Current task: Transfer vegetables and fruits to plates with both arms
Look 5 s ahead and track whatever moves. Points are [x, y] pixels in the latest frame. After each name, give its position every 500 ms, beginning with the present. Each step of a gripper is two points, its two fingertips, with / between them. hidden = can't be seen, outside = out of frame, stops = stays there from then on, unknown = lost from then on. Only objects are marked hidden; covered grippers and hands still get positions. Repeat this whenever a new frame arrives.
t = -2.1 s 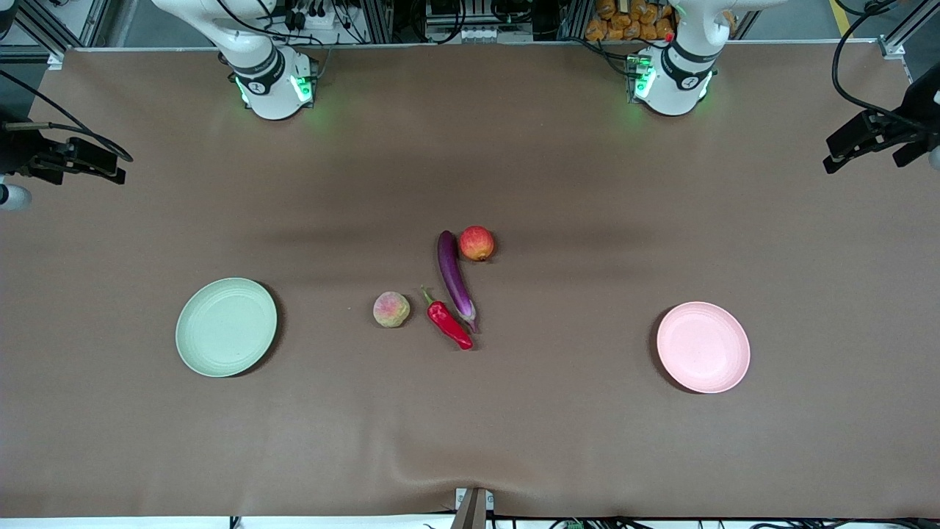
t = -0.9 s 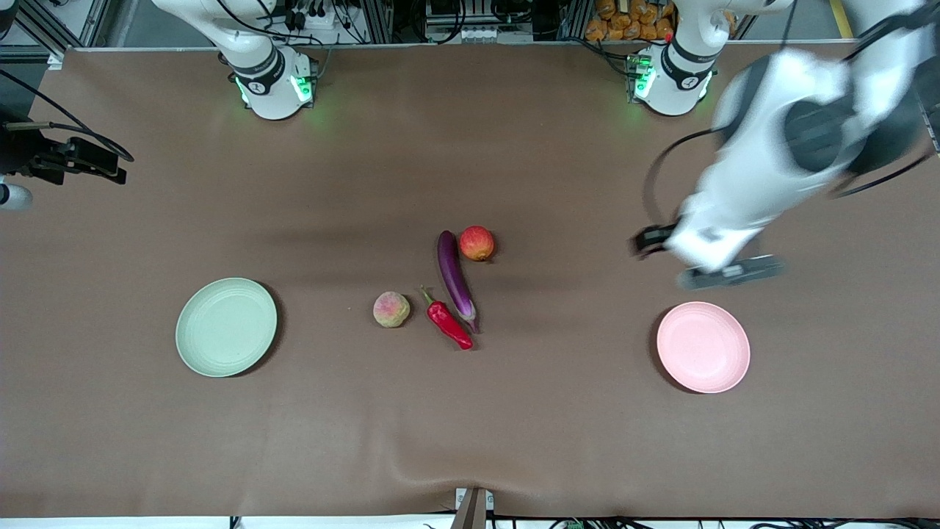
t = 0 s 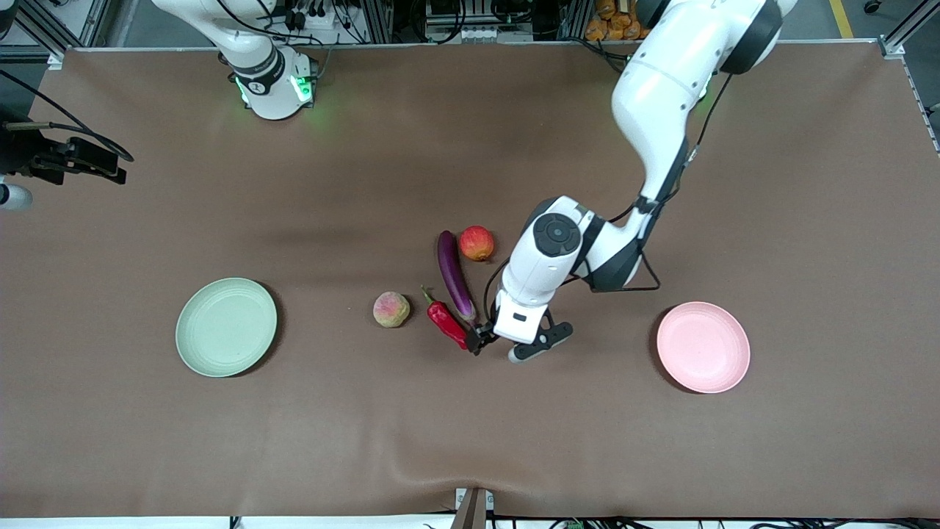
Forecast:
red chili pepper: [448, 322] [448, 322] [448, 322] [448, 323] [448, 321] [504, 340] [568, 362] [665, 365] [713, 362] stops
yellow-pink peach: [391, 309] [391, 309] [391, 309] [391, 309] [391, 309] [391, 309] [391, 309] [391, 309] [391, 309] [391, 309] [349, 318]
robot's left gripper: [474, 351]/[509, 333] [448, 352]/[482, 339] [448, 354]/[480, 344] [448, 353]/[474, 346] [451, 349]/[461, 348] [476, 389]/[487, 386] [579, 402]/[590, 397] [679, 406]/[690, 403] [720, 395]/[738, 392] [719, 379]/[748, 375] [672, 368]/[714, 359]
robot's right gripper: [65, 179]/[122, 178] [65, 179]/[122, 178] [65, 179]/[122, 178] [65, 179]/[122, 178] [76, 180]/[131, 178] [147, 203]/[196, 195] [251, 270]/[291, 261] [329, 307]/[367, 295] [360, 318]/[398, 302] [378, 317]/[412, 298] [365, 324]/[396, 310]

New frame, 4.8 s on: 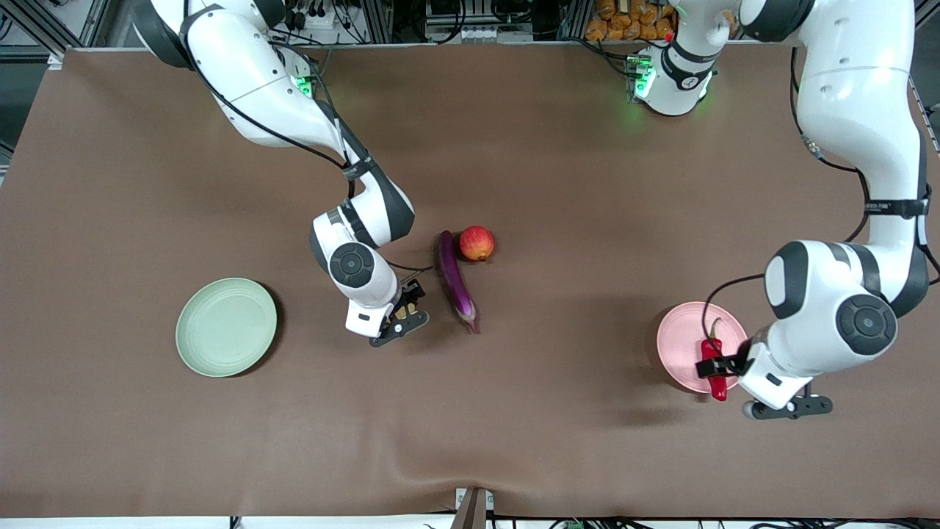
yellow-pink peach: [391, 309] [286, 332] [219, 321] [199, 316] [196, 315] stops
purple eggplant: [455, 279] [455, 279] [455, 279] [455, 279] [461, 290] [467, 302] [472, 313] [550, 314] [637, 313] [700, 312] [698, 317]
red pomegranate: [476, 242] [476, 242] [476, 242] [476, 242] [476, 242] [476, 242] [476, 242] [476, 242] [476, 242] [462, 249] [371, 289]
robot's left gripper: [702, 375]/[746, 369] [619, 358]/[659, 344] [523, 356]/[558, 339] [456, 332]/[489, 318] [447, 319]/[474, 309] [451, 316]/[467, 310] [475, 349]/[487, 343] [559, 379]/[570, 370] [668, 368]/[681, 365] [695, 350]/[708, 350] [691, 350]/[704, 350]
robot's right gripper: [381, 318]/[412, 302] [272, 341]/[308, 330] [191, 326]/[224, 315] [195, 326]/[233, 313] [265, 309]/[303, 307] [319, 283]/[354, 293] [381, 264]/[418, 274] [437, 251]/[476, 250] [461, 247]/[498, 244] [455, 257]/[486, 255] [347, 298]/[382, 304]

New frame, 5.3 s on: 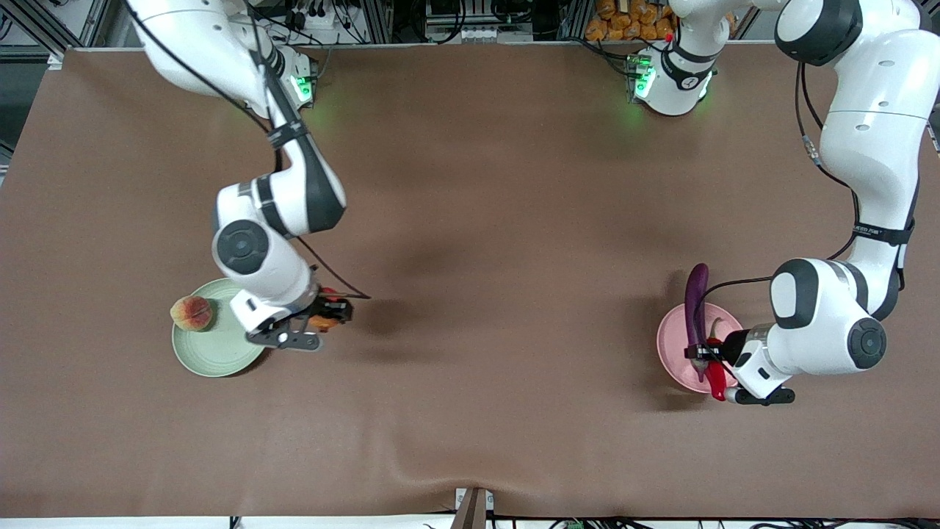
red pomegranate: [323, 310] [238, 323] [235, 332] [240, 335] stops
robot's left gripper: [687, 354]/[701, 354] [688, 362]/[723, 361] [754, 367]/[798, 366] [800, 305]/[853, 296] [796, 251]/[855, 242] [806, 192]/[862, 182] [798, 163]/[858, 155] [794, 173]/[857, 166] [804, 173]/[867, 166] [804, 169]/[867, 161] [803, 166]/[866, 158]
robot's right gripper: [306, 315]/[341, 319] [220, 337]/[254, 325] [198, 336]/[238, 320] [160, 321]/[204, 310] [112, 234]/[160, 231] [63, 170]/[123, 168] [40, 166]/[100, 167] [41, 166]/[100, 167] [43, 167]/[102, 168] [45, 169]/[104, 169] [49, 173]/[108, 174]

